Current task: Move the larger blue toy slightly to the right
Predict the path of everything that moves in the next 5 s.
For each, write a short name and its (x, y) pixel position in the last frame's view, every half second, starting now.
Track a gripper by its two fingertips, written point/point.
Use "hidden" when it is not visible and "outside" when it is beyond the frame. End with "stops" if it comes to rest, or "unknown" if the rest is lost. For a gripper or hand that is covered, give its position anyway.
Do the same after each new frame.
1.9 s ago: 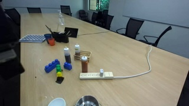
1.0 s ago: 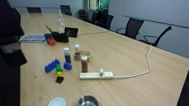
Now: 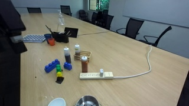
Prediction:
gripper: (24, 51)/(3, 52) (31, 48)/(14, 49) (42, 46)/(31, 44) (43, 46)/(32, 44) (43, 46)/(33, 44) (43, 48)/(34, 46) (43, 48)/(34, 46) (46, 49)/(37, 48) (47, 48)/(37, 47) (48, 55)/(37, 53) (49, 57)/(38, 55)

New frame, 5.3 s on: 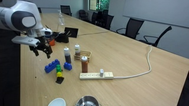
long blue four-stud block: (52, 66) (52, 66) (52, 66) (52, 66) (52, 66) (52, 66) (53, 66) (53, 60) (56, 57) (57, 61) (56, 63)
gripper: (49, 57)/(38, 55) (53, 60)/(42, 58) (54, 63)/(44, 61) (56, 65)/(46, 64) (58, 65)/(48, 65) (57, 66)/(50, 65) (56, 65)/(52, 65) (55, 59)/(51, 59) (59, 55)/(56, 54) (59, 61)/(57, 59) (58, 63)/(56, 61)

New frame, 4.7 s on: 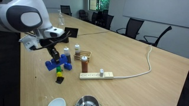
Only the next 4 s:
long blue four-stud block: (56, 63) (56, 63) (62, 70) (68, 78) (71, 82) stops
gripper: (59, 63)/(56, 61) (58, 63)/(56, 61) (64, 69)/(63, 66) (70, 83)/(70, 79) (72, 84)/(73, 80) (71, 85)/(72, 79) (71, 86)/(72, 77) (69, 83)/(70, 72) (66, 81)/(67, 71)

